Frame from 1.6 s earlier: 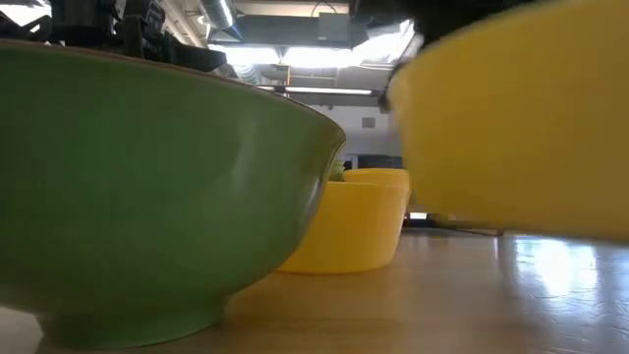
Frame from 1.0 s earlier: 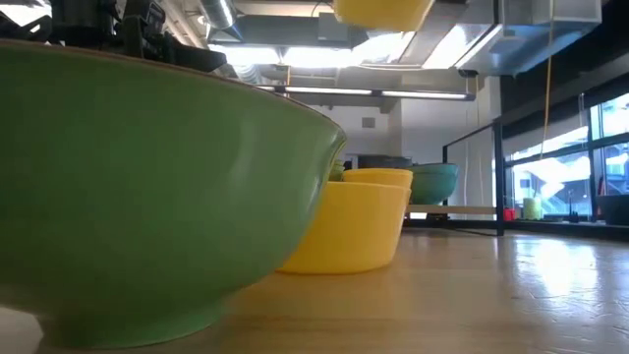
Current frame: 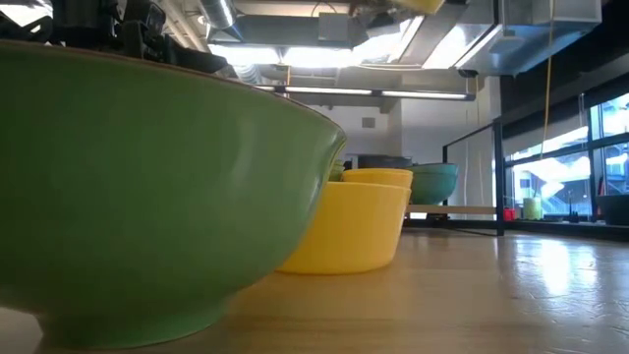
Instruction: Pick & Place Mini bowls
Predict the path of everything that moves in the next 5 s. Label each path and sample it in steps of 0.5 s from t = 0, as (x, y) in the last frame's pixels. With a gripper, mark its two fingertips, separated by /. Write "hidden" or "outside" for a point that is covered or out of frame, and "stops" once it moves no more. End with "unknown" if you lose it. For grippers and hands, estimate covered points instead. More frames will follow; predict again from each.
small yellow bowl: (417, 1) (480, 4) (518, 17) (454, 75) (389, 132) (376, 155) (375, 159) (378, 165) (381, 173) (380, 177) (379, 179)
robot's right gripper: outside (491, 12)/(491, 12) (490, 19)/(490, 19) (394, 67)/(394, 68) (378, 136)/(378, 136) (379, 151)/(379, 151) (381, 154)/(381, 154) (380, 154)/(381, 154) (386, 167)/(387, 167) (382, 166)/(386, 167) (384, 136)/(389, 137)

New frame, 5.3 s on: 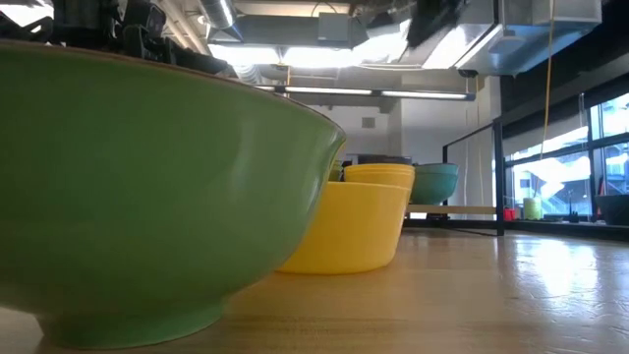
robot's right gripper: (406, 44)/(409, 48) outside/(502, 5) (587, 71)/(566, 94) (572, 71)/(549, 93) (576, 134)/(550, 150) outside outside outside outside outside (504, 50)/(501, 51)

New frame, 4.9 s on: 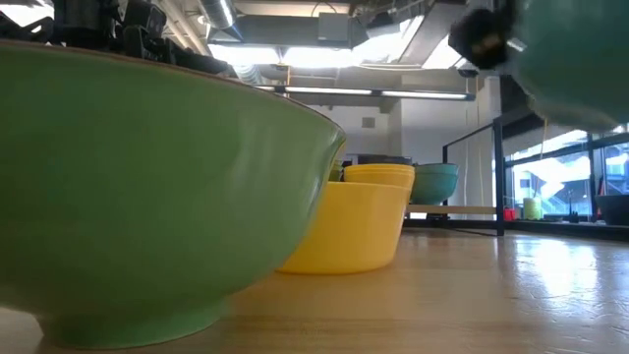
small teal bowl: (588, 57) (558, 10) (550, 28) (498, 38) (413, 31) (409, 118) (415, 150) (419, 160) (424, 171) (424, 176) (424, 178)
robot's right gripper: (522, 83)/(519, 84) outside (524, 67)/(523, 68) outside (413, 40)/(414, 40) (415, 116)/(415, 116) (419, 148)/(419, 148) (429, 162)/(430, 162) (425, 170)/(427, 171) (425, 167)/(428, 168) (410, 141)/(413, 143)

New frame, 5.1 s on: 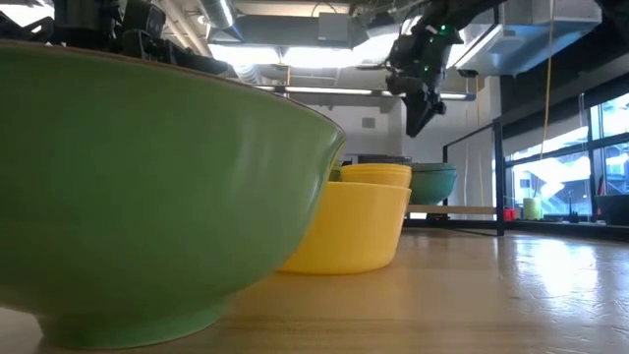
robot's left gripper: (225, 70)/(225, 70) (225, 70)/(225, 70) (225, 70)/(225, 70) (225, 69)/(225, 69) (223, 57)/(223, 57) (223, 49)/(222, 48) (224, 52)/(224, 52) (228, 61)/(228, 61) (250, 58)/(249, 57) (259, 137)/(240, 143) (242, 192)/(206, 206)
robot's right gripper: (407, 134)/(410, 136) (417, 156)/(417, 156) (417, 158)/(417, 158) outside outside (481, 85)/(481, 85) (503, 77)/(502, 77) (498, 83)/(497, 83) (498, 83)/(497, 83) (499, 96)/(498, 96) (499, 95)/(497, 96)

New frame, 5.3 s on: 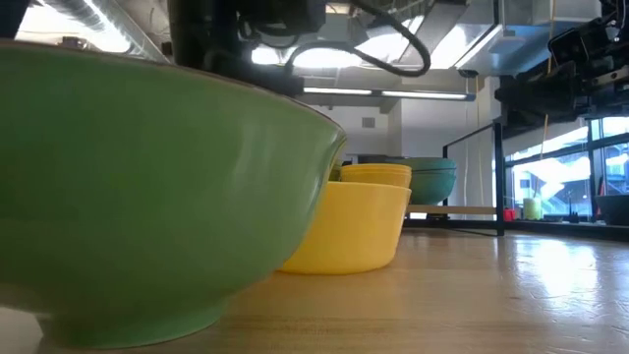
small green bowl: hidden hidden hidden hidden hidden (195, 71) (233, 25) (294, 76) (314, 124) hidden hidden
robot's left gripper: (240, 210)/(208, 225) (244, 216)/(213, 229) (255, 233)/(224, 246) (236, 236)/(233, 237) (233, 121)/(231, 122) (180, 106)/(178, 106) (239, 38)/(239, 38) (304, 83)/(305, 84) (315, 143)/(315, 144) (309, 150)/(309, 151) (310, 154)/(310, 155)

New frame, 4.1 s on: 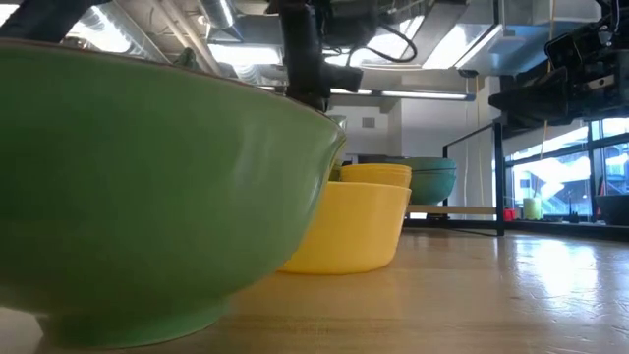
robot's left gripper: (313, 146)/(313, 147) (309, 151)/(309, 152) (310, 154)/(310, 155) (309, 160)/(309, 161) (309, 160)/(309, 162) (310, 159)/(309, 163) (307, 150)/(305, 156) (307, 135)/(305, 141) (343, 117)/(344, 122) (344, 140)/(344, 140) (340, 151)/(340, 151)

